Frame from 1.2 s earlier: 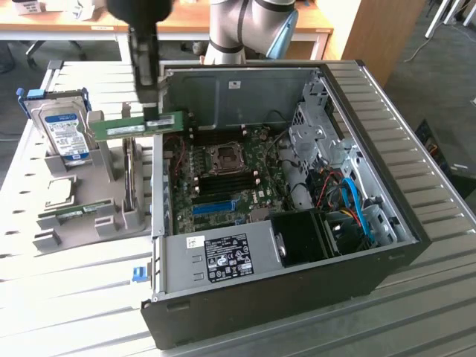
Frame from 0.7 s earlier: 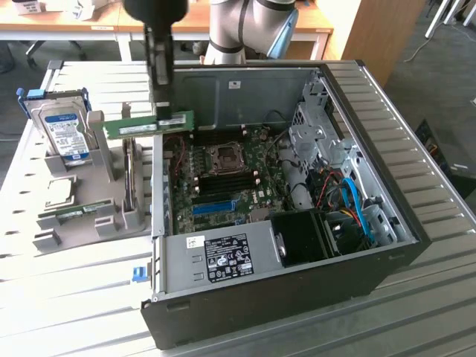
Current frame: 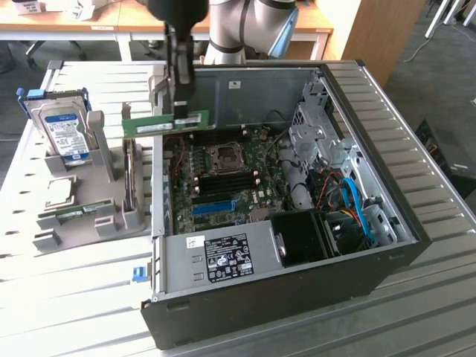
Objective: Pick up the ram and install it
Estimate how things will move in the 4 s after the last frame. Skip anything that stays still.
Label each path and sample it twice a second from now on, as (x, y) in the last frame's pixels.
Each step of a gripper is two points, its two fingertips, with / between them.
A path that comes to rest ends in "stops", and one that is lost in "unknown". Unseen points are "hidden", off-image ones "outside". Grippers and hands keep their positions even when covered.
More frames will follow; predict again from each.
green RAM stick: (167, 123) (178, 123) (191, 122) (201, 122) (210, 122) (220, 121) (231, 120) stops
robot gripper: (181, 119)/(181, 115) (192, 119)/(192, 114) (205, 118)/(205, 113) (217, 117)/(217, 113) (226, 117)/(226, 112) (235, 116)/(235, 112) (247, 115)/(247, 111) stops

